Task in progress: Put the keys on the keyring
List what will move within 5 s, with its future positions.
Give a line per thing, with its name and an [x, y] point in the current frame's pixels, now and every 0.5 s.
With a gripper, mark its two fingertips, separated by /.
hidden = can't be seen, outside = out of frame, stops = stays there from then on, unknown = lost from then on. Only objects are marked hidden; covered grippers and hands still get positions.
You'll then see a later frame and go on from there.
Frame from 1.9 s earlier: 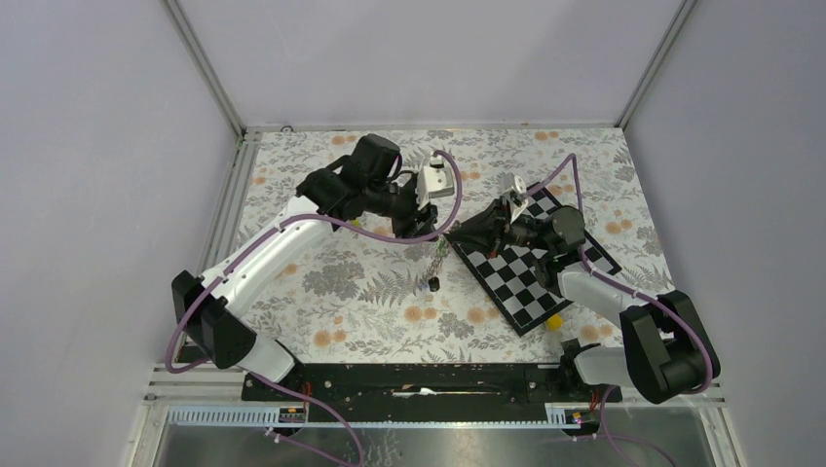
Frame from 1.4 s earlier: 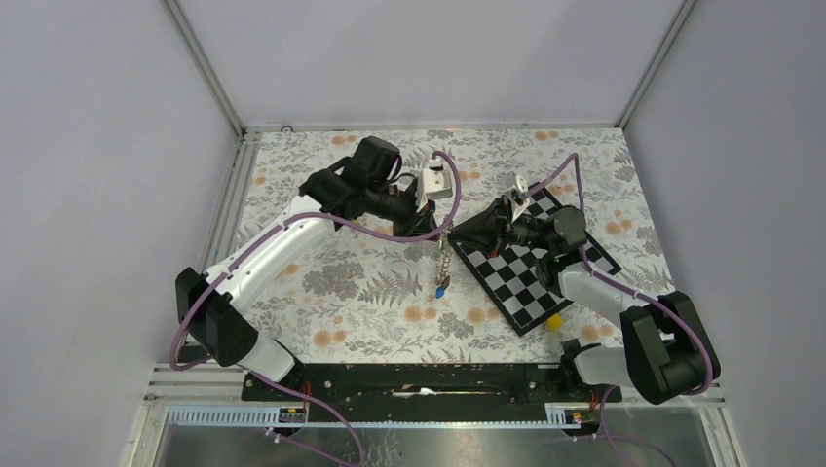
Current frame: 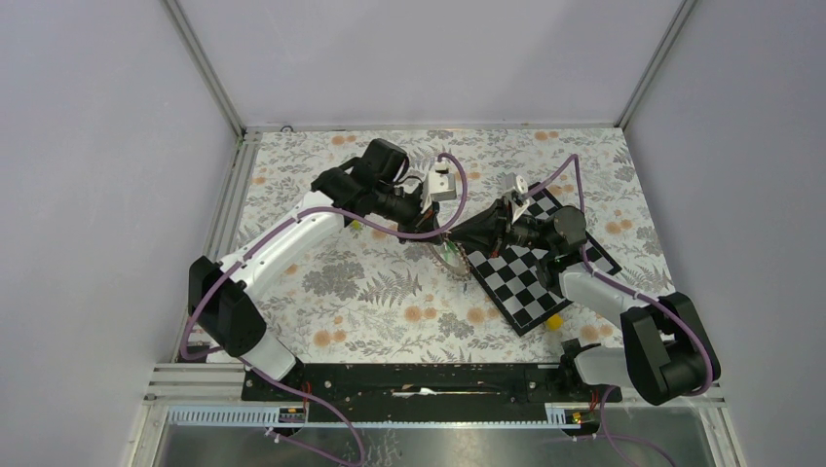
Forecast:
key with blue tag: [465, 285] [454, 290] [443, 294] [439, 295] [437, 293] [443, 295] [456, 293] [460, 289] [458, 291] [451, 298] [442, 301]
key with black tag: [465, 277] [456, 281] [447, 284] [444, 285] [442, 285] [447, 286] [458, 284] [461, 281] [460, 282] [455, 288] [447, 292]

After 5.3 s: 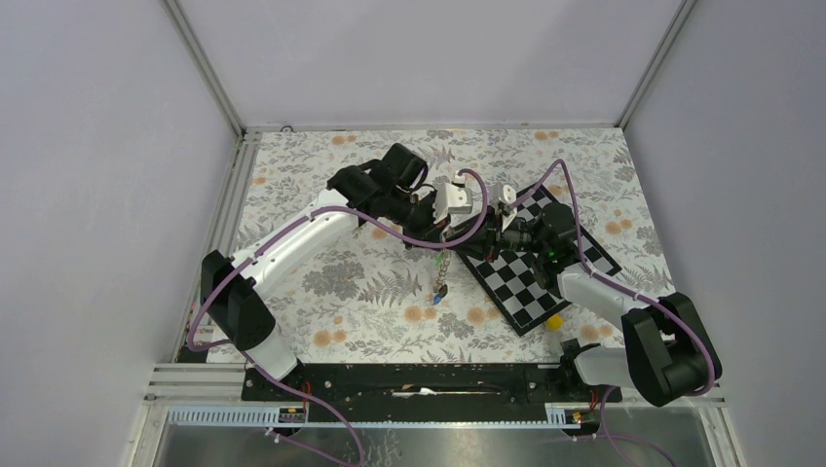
key with green tag: [440, 257] [439, 256] [442, 247] [445, 243] [447, 243] [449, 243] [450, 244] [448, 240] [446, 237] stops
key with blue tag: [438, 298] [437, 299] [444, 299] [452, 291] [448, 290] [444, 288] [440, 287] [454, 293] [459, 292] [433, 286] [442, 286]
key with black tag: [443, 290] [442, 291] [450, 289] [458, 281] [454, 281] [450, 280] [447, 280] [460, 281] [462, 280] [438, 279] [447, 279]
robot's right gripper: [445, 244]/[445, 241] [444, 244]/[444, 244] [449, 236]/[449, 236] [454, 229]/[454, 229] stops

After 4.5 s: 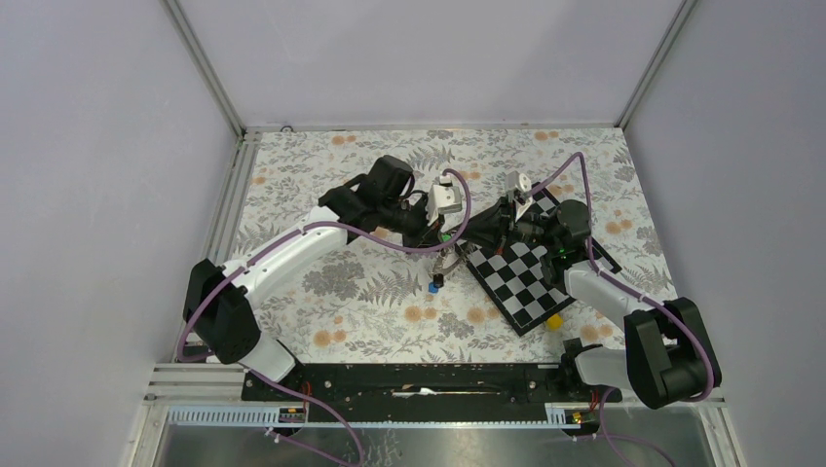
large metal keyring disc: [450, 250] [450, 251] [450, 251] [447, 243] [438, 224] [420, 240] [403, 251] [399, 267] [396, 275] stops
key with green tag: [444, 237] [443, 235] [443, 233] [441, 223] [436, 204] [405, 248] [388, 276] [377, 296] [368, 307] [367, 314] [366, 314]
key with blue tag: [432, 286] [441, 286] [450, 286] [455, 270] [461, 248] [444, 239] [431, 244] [434, 263] [431, 277] stops
key with black tag: [438, 279] [447, 279] [456, 279] [454, 259] [455, 240] [440, 254] [411, 286] [414, 284] [404, 295] stops
robot's left gripper: [445, 248]/[445, 249] [442, 245]/[443, 245] [442, 244]/[442, 245] [442, 240]/[442, 241] [433, 210]/[433, 211] [401, 252]/[402, 253] [379, 285]/[379, 286] [367, 304]/[367, 305] [358, 317]/[358, 318] [350, 314]/[356, 324] [367, 277]/[375, 292]

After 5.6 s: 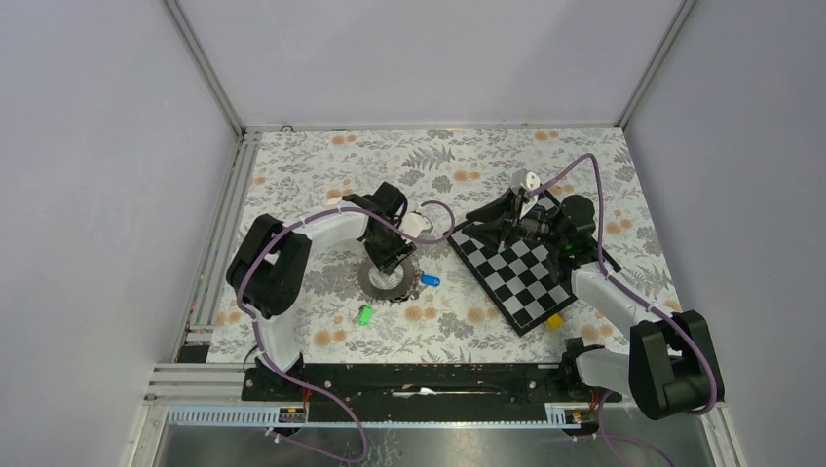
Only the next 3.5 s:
large metal keyring disc: [387, 275] [391, 262] [396, 247] stops
key with green tag: [365, 313] [371, 300] [377, 285] stops
robot's left gripper: [383, 261]/[390, 273] [392, 249]/[400, 260] [398, 234]/[408, 247] [394, 193]/[415, 218] [363, 170]/[393, 194] [332, 164]/[370, 181] [322, 173]/[362, 190] [319, 172]/[359, 187]
robot's right gripper: [462, 229]/[466, 215] [464, 227]/[468, 214] [466, 226]/[470, 212] [470, 224]/[483, 197] [487, 190]/[514, 168] [501, 197]/[533, 180] [514, 207]/[548, 191] [521, 211]/[558, 197]

